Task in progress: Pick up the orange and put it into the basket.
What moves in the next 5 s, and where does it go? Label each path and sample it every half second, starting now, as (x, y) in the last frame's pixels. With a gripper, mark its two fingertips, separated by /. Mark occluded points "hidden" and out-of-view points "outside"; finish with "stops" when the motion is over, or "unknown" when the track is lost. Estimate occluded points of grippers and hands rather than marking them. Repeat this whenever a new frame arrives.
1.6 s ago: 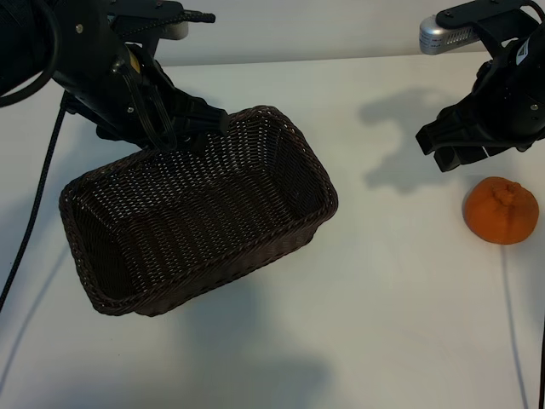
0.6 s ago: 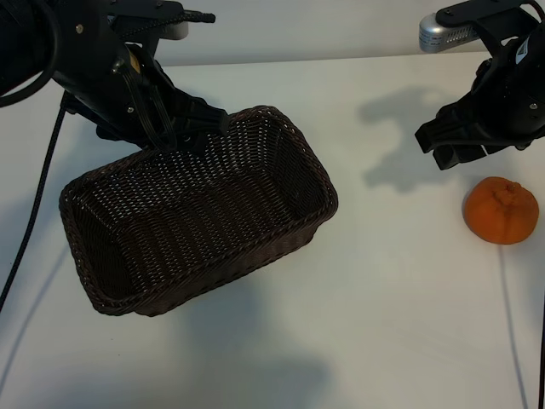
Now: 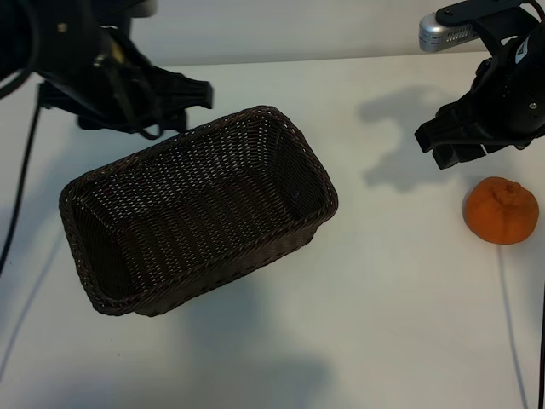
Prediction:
dark brown wicker basket: (198, 211) (198, 211) (198, 211) (198, 211) (198, 211) (199, 211) (205, 209) (216, 202) (224, 190) (235, 173) (254, 166)
robot's left gripper: (138, 120)/(186, 120) (45, 181)/(99, 176) (40, 249)/(90, 236) (41, 258)/(87, 239) (74, 262)/(117, 244) (91, 269)/(132, 251) (100, 263)/(127, 250) (113, 250)/(124, 244) (114, 226)/(124, 221) (123, 210)/(133, 205) (145, 155)/(155, 152)

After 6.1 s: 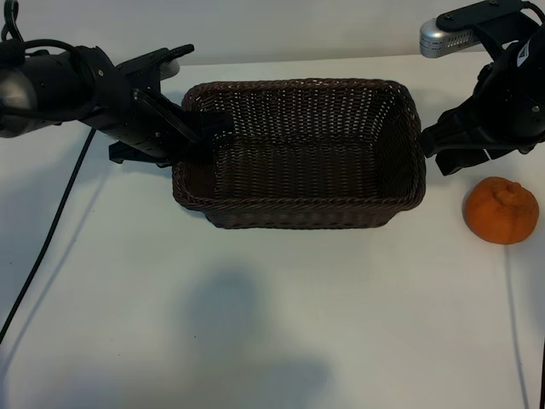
robot's left gripper: (204, 157)/(213, 155) (204, 156)/(214, 154) (191, 159)/(231, 148) (155, 136)/(201, 132) (75, 104)/(126, 106) outside outside outside outside stops
robot's right gripper: (446, 166)/(487, 152) (446, 166)/(487, 152) (446, 166)/(487, 152) (446, 166)/(487, 152) (447, 168)/(488, 154) (447, 168)/(489, 154) (447, 166)/(488, 153) (443, 158)/(485, 145) (443, 156)/(484, 143) (479, 141)/(524, 128) (503, 162)/outside

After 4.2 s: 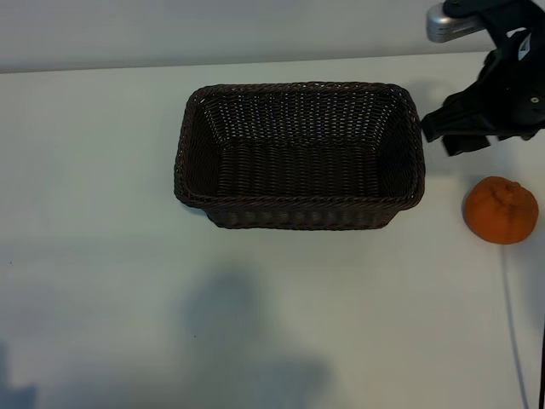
orange: (501, 210) (501, 210) (501, 210) (503, 205) (507, 194) (510, 181) (493, 136) (440, 124) (382, 140) (347, 159) (337, 167)
robot's right gripper: (450, 147)/(493, 134) (498, 149)/(542, 139) (491, 179)/(532, 174) (494, 193)/(534, 189) (500, 212)/(511, 211) (519, 171)/(526, 171) (540, 89)/outside (440, 109)/(446, 108) (352, 104)/(357, 102) (343, 161)/(348, 160) (335, 154)/(344, 151)

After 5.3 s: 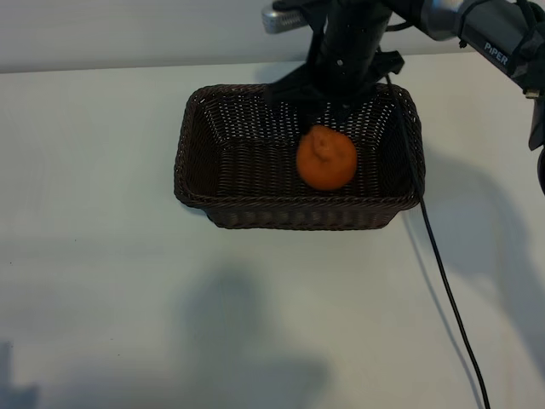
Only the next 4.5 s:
robot's right gripper: (302, 128)/(333, 119) (348, 74)/(385, 63) (543, 16)/outside outside outside outside outside outside outside outside

